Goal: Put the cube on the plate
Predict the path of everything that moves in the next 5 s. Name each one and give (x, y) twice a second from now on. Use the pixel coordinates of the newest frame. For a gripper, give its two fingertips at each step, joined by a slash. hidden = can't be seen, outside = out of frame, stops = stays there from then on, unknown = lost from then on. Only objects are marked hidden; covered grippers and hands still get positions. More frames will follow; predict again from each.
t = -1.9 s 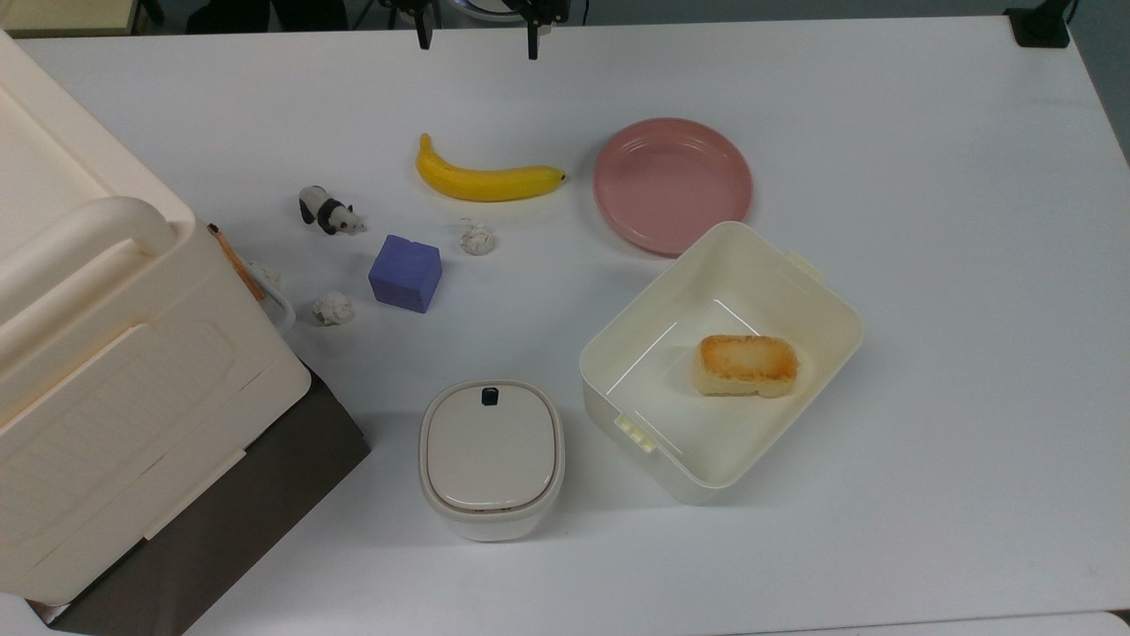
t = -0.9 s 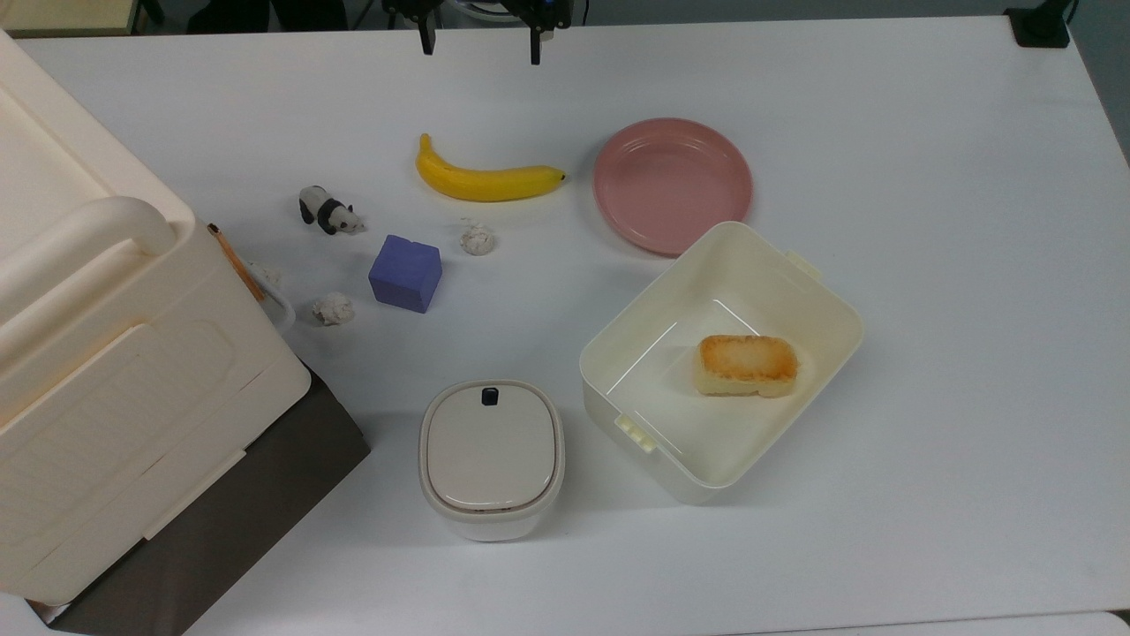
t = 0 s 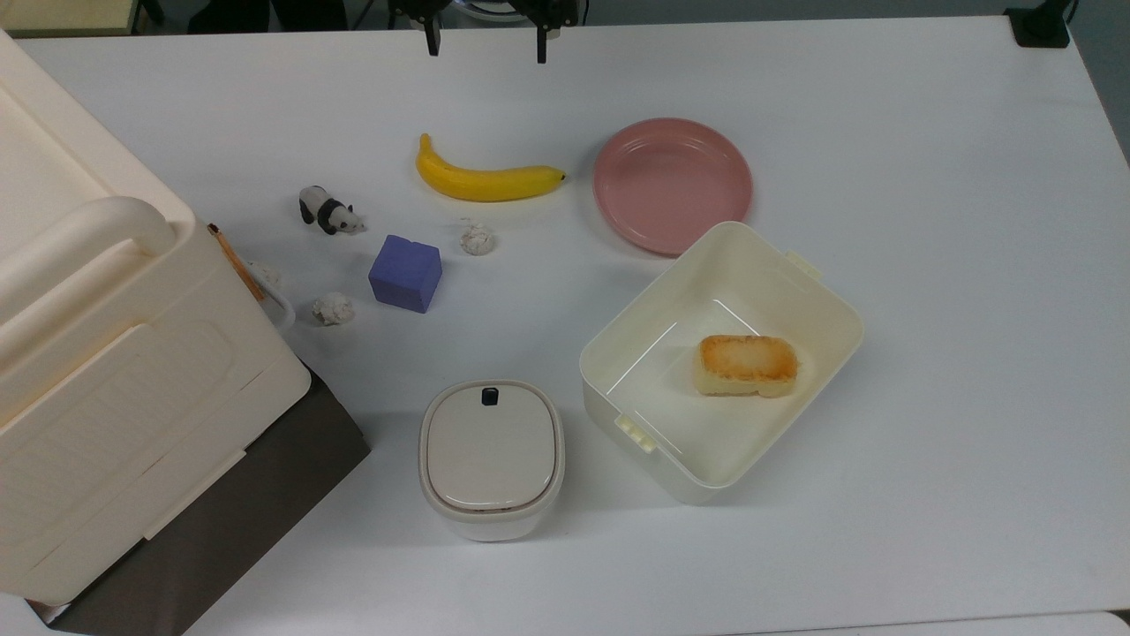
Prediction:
gripper: (439, 46)/(537, 54) (438, 39)/(534, 48) (432, 23)/(526, 34) (414, 40)/(510, 52) (394, 68)/(488, 83) (377, 120)/(466, 138) (356, 193)/(436, 212) (360, 215)/(439, 232) (370, 233)/(444, 255) (372, 238)/(444, 260) (387, 247)/(433, 263)

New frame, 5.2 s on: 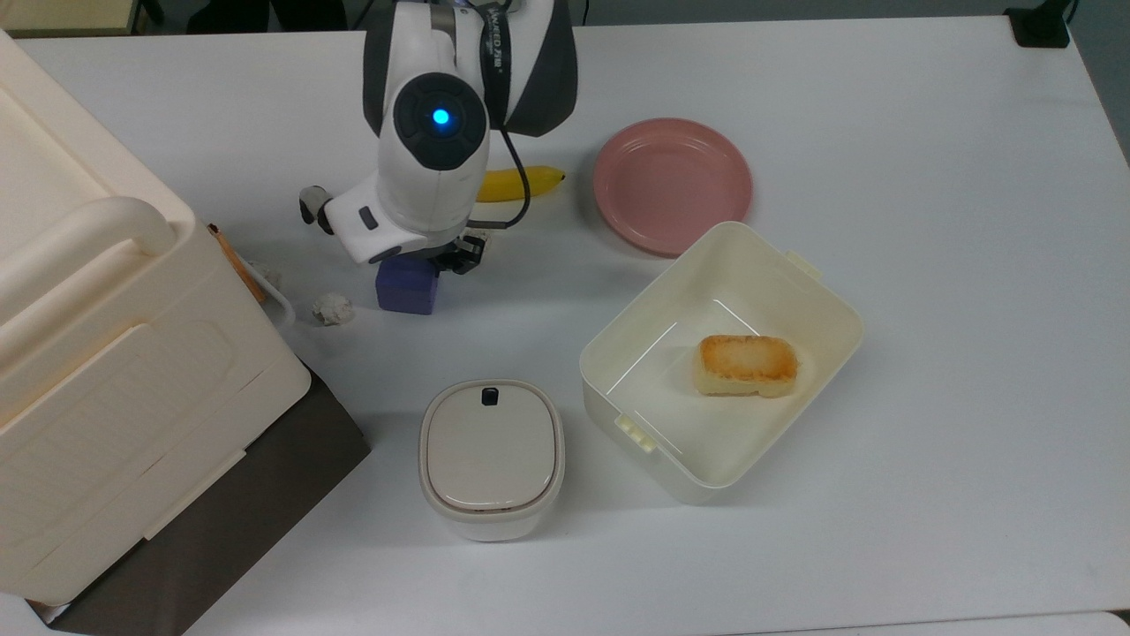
purple cube: (408, 277) (512, 240) (623, 189) (676, 168) (676, 181) (682, 164) stops
gripper: (398, 251)/(441, 265) (483, 227)/(529, 238) (617, 162)/(662, 170) (661, 144)/(703, 151) (659, 135)/(724, 148) (657, 133)/(727, 149) (552, 106)/(633, 139) (395, 18)/(484, 53) outside outside/(438, 13) outside/(438, 21)

